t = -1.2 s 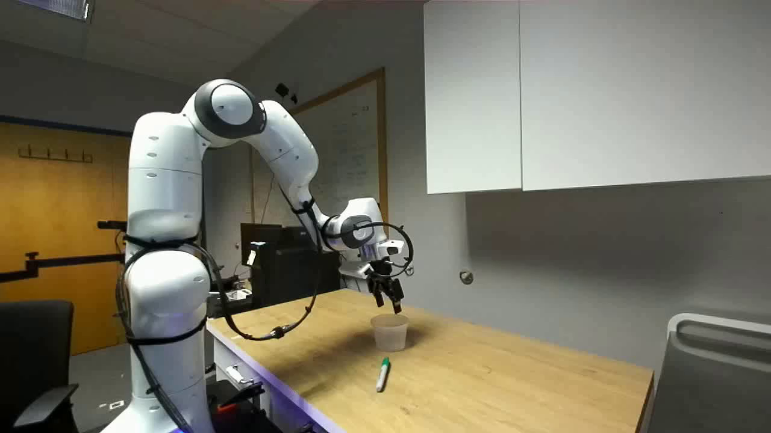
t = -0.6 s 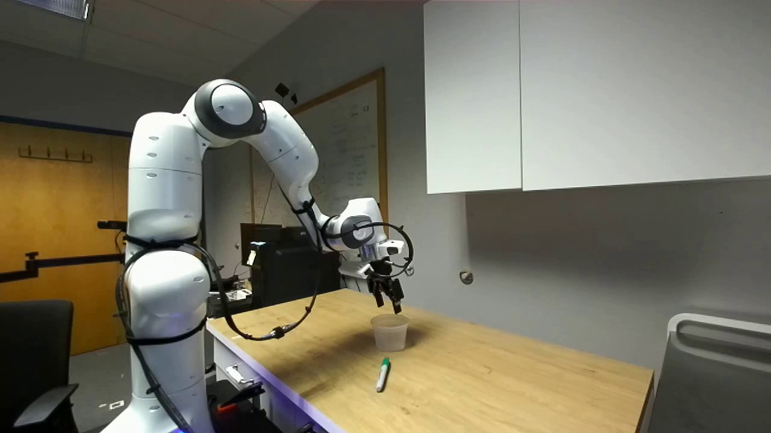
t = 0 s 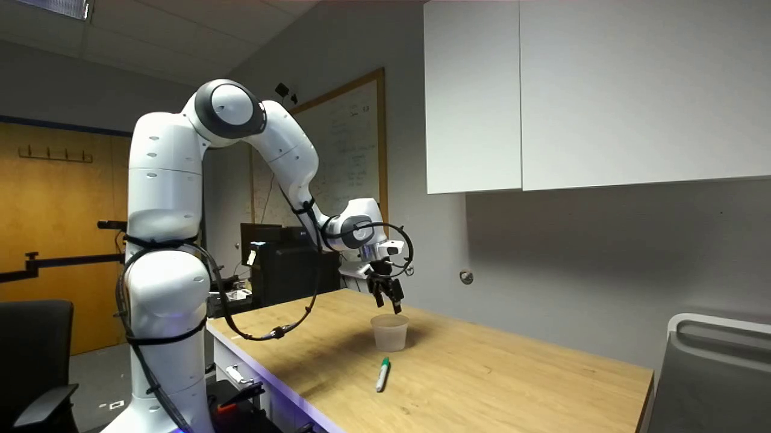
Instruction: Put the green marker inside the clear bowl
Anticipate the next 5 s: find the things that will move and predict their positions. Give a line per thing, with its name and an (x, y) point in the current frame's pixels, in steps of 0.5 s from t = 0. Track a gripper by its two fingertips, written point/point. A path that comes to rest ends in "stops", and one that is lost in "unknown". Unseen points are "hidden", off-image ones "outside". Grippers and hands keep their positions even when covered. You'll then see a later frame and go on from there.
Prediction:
green marker: (383, 374) (383, 374) (383, 374) (383, 374) (383, 374) (383, 374) (383, 374) (383, 374) (383, 374) (388, 376) (395, 358)
gripper: (398, 311)/(381, 304) (399, 311)/(382, 305) (403, 309)/(387, 303) (415, 324)/(401, 313) (410, 347)/(400, 331) (407, 367)/(390, 351) (407, 363)/(382, 351) (395, 355)/(366, 347) (399, 379)/(368, 369) (402, 380)/(387, 375) (402, 371)/(398, 370)

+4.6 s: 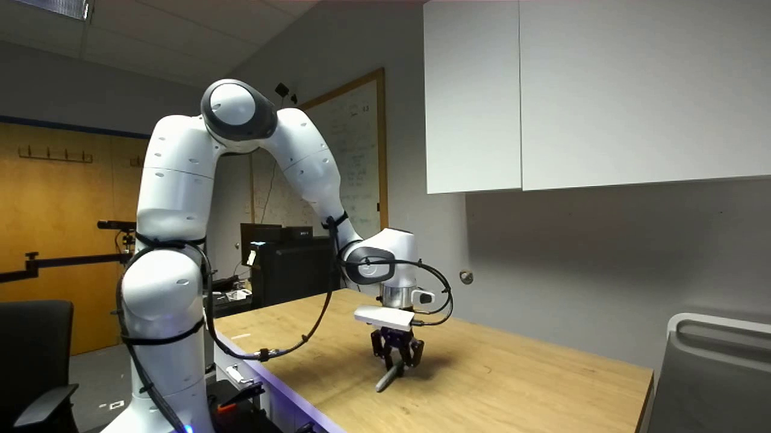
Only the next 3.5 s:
green marker: (389, 376) (396, 353) (402, 331) (399, 317) (396, 302) (392, 290) (379, 325) (360, 363)
gripper: (401, 379)/(390, 375) (403, 366)/(400, 365) (419, 328)/(417, 328) (425, 304)/(423, 303) (412, 292)/(410, 292) (403, 282)/(402, 282) (402, 287)/(400, 287) (406, 296)/(396, 295)

